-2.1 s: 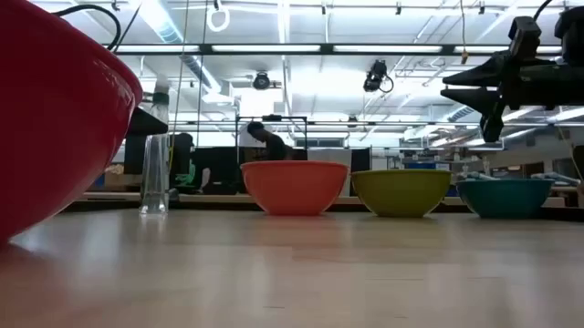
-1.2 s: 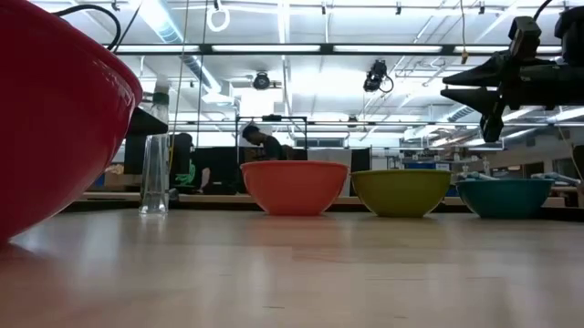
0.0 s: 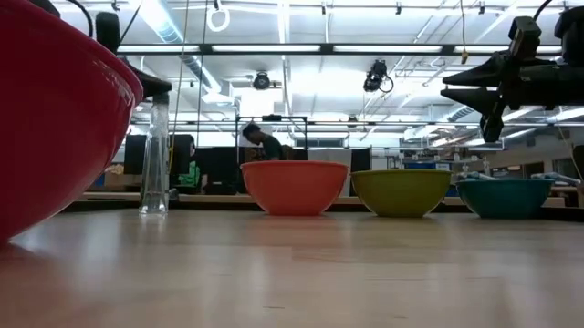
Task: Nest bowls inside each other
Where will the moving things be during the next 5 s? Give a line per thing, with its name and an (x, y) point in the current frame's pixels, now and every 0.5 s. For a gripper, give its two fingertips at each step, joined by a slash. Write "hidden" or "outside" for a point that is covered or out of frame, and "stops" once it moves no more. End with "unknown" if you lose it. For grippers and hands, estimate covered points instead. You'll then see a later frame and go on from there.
orange bowl: (295, 187) (295, 187) (295, 187) (295, 187) (295, 187) (294, 187) (295, 186) (291, 182) (243, 145) (204, 98) (195, 102)
robot's left gripper: (171, 86)/(171, 85) (166, 70)/(166, 69) (179, 50)/(179, 50) (197, 77)/(202, 63) (200, 84)/(206, 67) (198, 90)/(204, 73) (197, 91)/(203, 75) (207, 62)/(210, 44) (210, 25)/(209, 5) (197, 19)/outside (179, 40)/(185, 22)
robot's right gripper: (441, 85)/(439, 95) (444, 73)/(443, 83) (400, 50)/(401, 59) (335, 97)/(339, 102) (316, 135)/(324, 138) (329, 172)/(338, 175) (330, 176)/(333, 177) (313, 171)/(314, 171) (272, 111)/(273, 113) (245, 61)/(246, 64) (258, 84)/(260, 86)

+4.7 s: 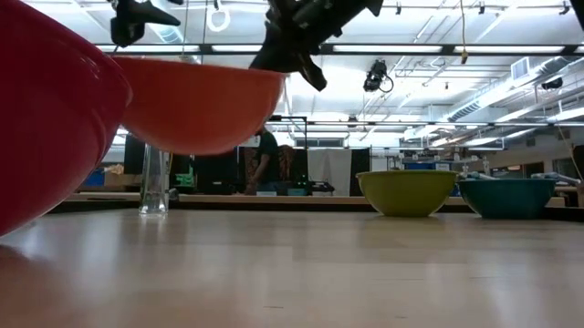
orange bowl: (195, 102) (195, 102) (184, 85) (166, 57) (148, 28) (60, 17) hidden hidden hidden hidden hidden
robot's left gripper: (180, 25)/(183, 6) (176, 55)/(185, 42) (167, 80)/(177, 71) (172, 74)/(173, 73) (135, 72)/(135, 72) (33, 12)/(32, 10) (12, 76)/outside (55, 67)/(12, 25) (171, 80)/(174, 64) (205, 79)/(215, 62) (231, 85)/(245, 68)
robot's right gripper: (251, 75)/(253, 77) (258, 84)/(259, 86) (253, 50)/(254, 52) (250, 40)/(254, 48) (247, 15)/(253, 39) (245, 23)/(252, 43) (249, 25)/(255, 46) (276, 53)/(282, 69) (336, 120)/(344, 126) (400, 166)/(408, 169) (425, 188)/(432, 188)

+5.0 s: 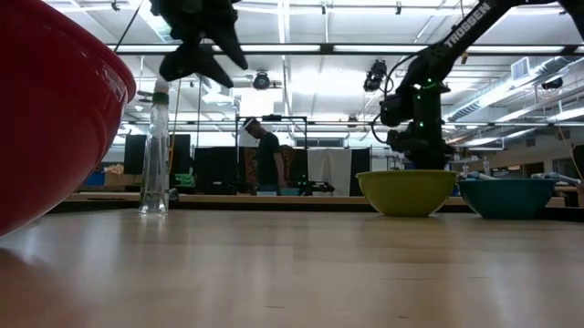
lime green bowl: (407, 192) (386, 192) (338, 170) (329, 167) (321, 163) (312, 159) (203, 96) (94, 33) hidden hidden hidden
robot's left gripper: (231, 85)/(245, 68) (240, 95)/(255, 78) (269, 137)/(298, 114) (266, 146)/(291, 131) (266, 146)/(268, 145) (265, 148)/(266, 148) (220, 90)/(220, 89) (60, 24)/(59, 21) outside (2, 88)/outside (62, 45)/outside
robot's right gripper: (425, 188)/(432, 188) (404, 185)/(405, 186) (359, 156)/(360, 157) (344, 146)/(346, 147) (340, 144)/(342, 145) (321, 126)/(332, 137) (327, 93)/(339, 107) (334, 108)/(346, 120) (335, 111)/(347, 122) (334, 110)/(346, 122) (350, 122)/(362, 131)

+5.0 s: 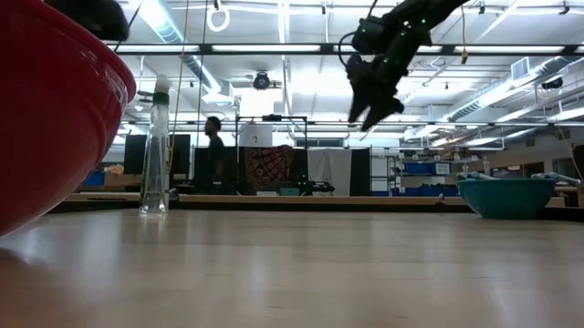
teal bowl: (506, 198) (506, 198) (506, 198) (508, 195) (510, 191) (519, 197) (519, 195) (521, 196) (522, 196) (522, 197) (482, 192)
robot's left gripper: (62, 45)/outside (201, 82)/(199, 66) (262, 76)/(267, 60) (268, 76)/(269, 58) (264, 83)/(266, 62) (262, 75)/(267, 52) (262, 62)/(267, 37) stops
robot's right gripper: (350, 122)/(362, 131) (415, 147)/(424, 148) (464, 164)/(470, 163) (479, 181)/(479, 178) (475, 189)/(474, 188) (451, 185)/(451, 185) (451, 158)/(451, 159) (495, 172)/(491, 173) (517, 185)/(511, 185) (513, 187)/(512, 187) (493, 173)/(493, 174)

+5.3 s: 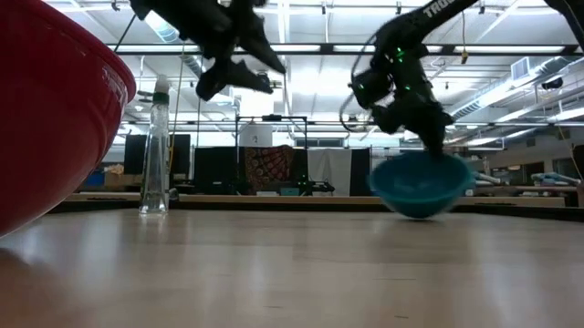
teal bowl: (421, 185) (345, 164) (311, 152) (301, 142) (295, 137) (294, 146) hidden hidden hidden hidden hidden
robot's left gripper: (273, 91)/(284, 74) (274, 119)/(289, 111) (264, 145)/(290, 140) (262, 154)/(282, 149) (270, 153)/(271, 153) (270, 159)/(271, 159) (247, 158)/(248, 158) (170, 77)/(170, 77) outside outside outside
robot's right gripper: (440, 158)/(441, 158) (375, 146)/(376, 147) (346, 140)/(347, 141) (337, 134)/(338, 135) (332, 128)/(335, 130) (314, 119)/(326, 127) (302, 107)/(314, 121) (300, 106)/(309, 118) (306, 110)/(316, 122) (304, 107)/(313, 120) (303, 106)/(311, 119)

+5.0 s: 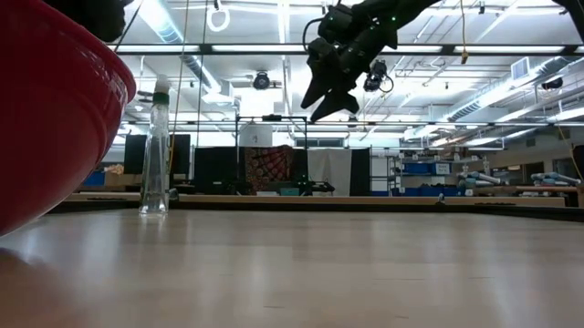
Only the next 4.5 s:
robot's left gripper: outside outside outside (140, 81)/(117, 57) (215, 83)/(204, 72) (276, 39)/(269, 31) (238, 61)/(230, 56) (194, 80)/(190, 72) (214, 88)/(218, 74) (257, 92)/(270, 75)
robot's right gripper: (303, 106)/(311, 119) (302, 104)/(310, 117) (300, 101)/(307, 115) (334, 109)/(334, 123) (365, 46)/(359, 63) (498, 76)/(478, 96) outside outside outside (545, 158)/(545, 159)

